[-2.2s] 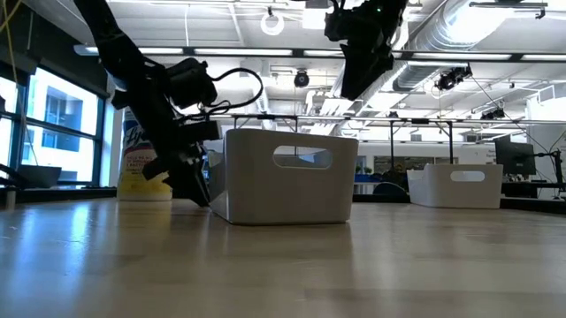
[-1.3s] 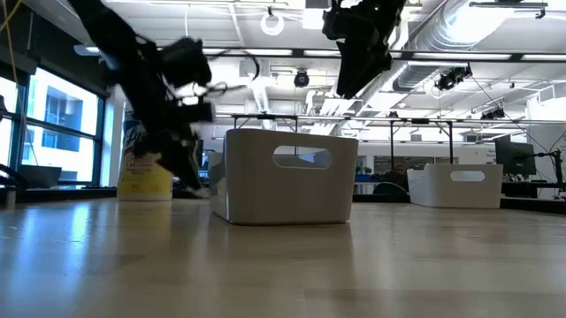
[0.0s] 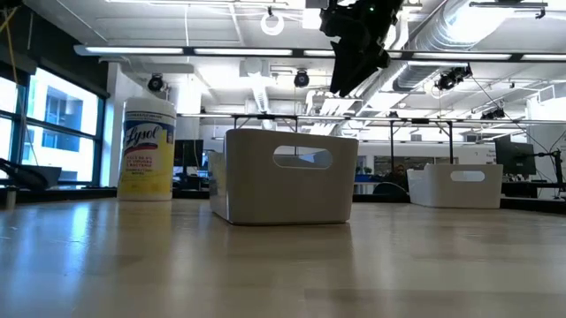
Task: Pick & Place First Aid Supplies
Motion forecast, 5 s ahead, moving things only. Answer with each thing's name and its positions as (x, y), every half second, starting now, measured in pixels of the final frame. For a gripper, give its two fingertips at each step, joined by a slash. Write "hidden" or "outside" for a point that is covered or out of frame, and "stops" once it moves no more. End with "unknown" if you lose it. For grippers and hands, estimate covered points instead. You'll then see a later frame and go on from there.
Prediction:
white plastic basket: (284, 177) (284, 177) (284, 177) (284, 177) (284, 177) (290, 177) (314, 178) (322, 178) stops
flat white packet: hidden hidden hidden hidden hidden hidden (237, 207) (237, 207) (225, 207) (196, 207) (181, 206)
robot's left gripper: outside outside outside (48, 79)/(28, 73) (147, 122)/(141, 122) (200, 163)/(199, 164) (249, 171)/(252, 172) (218, 184)/(227, 181) (230, 195)/(240, 192) (206, 208)/(216, 211) (182, 181)/(189, 185)
robot's right gripper: (334, 92)/(342, 95) (323, 86)/(332, 90) (322, 84)/(332, 91) (310, 98)/(319, 103) (269, 114)/(278, 121) (270, 117)/(278, 122) (274, 115)/(281, 119) (285, 125)/(291, 127) stops

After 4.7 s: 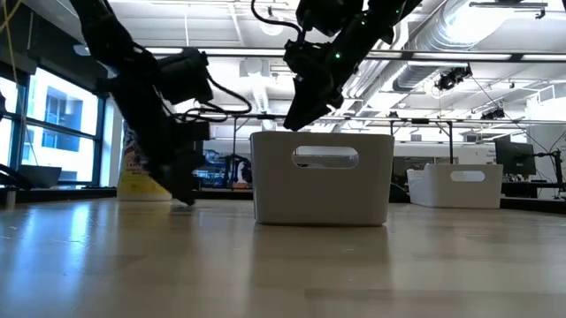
flat white packet: (184, 207) (180, 206) (180, 206) (180, 204) (154, 153) (128, 103) (112, 72) hidden hidden hidden hidden
robot's left gripper: (180, 205)/(188, 210) (196, 176)/(203, 180) (200, 193)/(209, 197) (194, 203)/(199, 205) (198, 192)/(198, 192) (168, 115)/(168, 115) (67, 11)/(67, 11) outside outside outside outside
robot's right gripper: (287, 126)/(293, 128) (290, 130)/(297, 131) (293, 132)/(299, 133) (295, 134)/(301, 135) (309, 143)/(315, 143) (312, 142)/(316, 141) (308, 140)/(316, 138) (292, 126)/(301, 125) (282, 118)/(293, 120) (281, 118)/(289, 121) (292, 125)/(298, 126)

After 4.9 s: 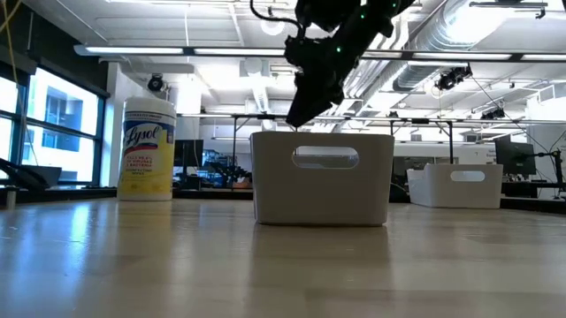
robot's left gripper: outside (95, 47)/(80, 40) (144, 50)/(148, 50) (155, 63)/(163, 66) (159, 72)/(168, 73) (157, 73)/(167, 73) (154, 72)/(164, 73) (155, 70)/(165, 73) (155, 70)/(165, 73) (156, 76)/(164, 77) (155, 79)/(163, 79)
robot's right gripper: (289, 121)/(295, 124) (306, 150)/(310, 148) (308, 184)/(309, 182) (313, 196)/(313, 191) (318, 202)/(317, 198) (357, 206)/(352, 202) (338, 192)/(336, 188) (360, 209)/(358, 205) (369, 184)/(368, 181) (378, 198)/(378, 196) (384, 206)/(383, 204)

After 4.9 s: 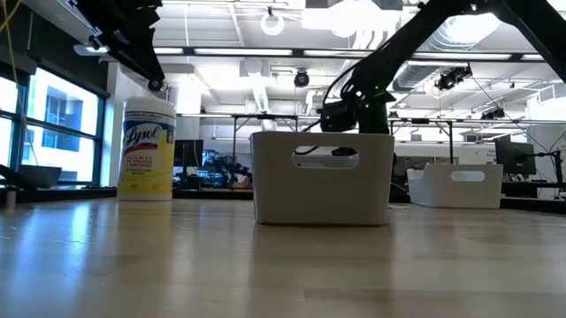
small first aid sachet: (390, 206) (389, 206) hidden hidden hidden (341, 109) (314, 86) (307, 137) (309, 166) stops
robot's left gripper: (155, 79)/(163, 79) (155, 80)/(163, 80) (149, 89)/(154, 84) (144, 91)/(147, 83) stops
robot's right gripper: (384, 206)/(384, 204) (383, 206)/(383, 205) (384, 202)/(384, 202) (383, 180)/(383, 180) (369, 155)/(369, 155) (345, 121)/(345, 121) (303, 81)/(303, 81) (284, 116)/(284, 116) (300, 173)/(300, 173) (300, 166)/(299, 164) (311, 139)/(310, 137)

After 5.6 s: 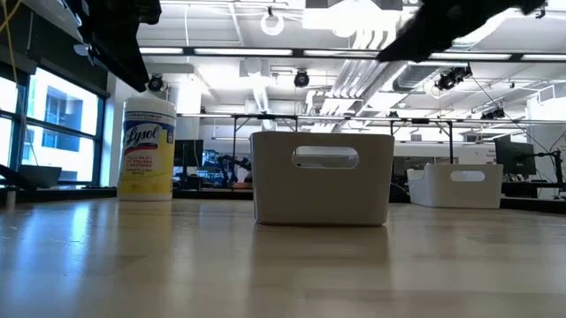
robot's left gripper: (144, 91)/(147, 83) (144, 91)/(147, 83) (150, 88)/(154, 82) (172, 73)/(177, 62) (191, 67)/(197, 59) (179, 42)/(172, 29) (145, 46)/(135, 33) (143, 60)/(132, 49) (146, 79)/(135, 69) (144, 81)/(131, 71) (144, 80)/(132, 73)
robot's right gripper: (372, 63)/(371, 64) (433, 50)/(433, 51) (462, 54)/(462, 54) (461, 64)/(461, 64) (449, 70)/(449, 70) stops

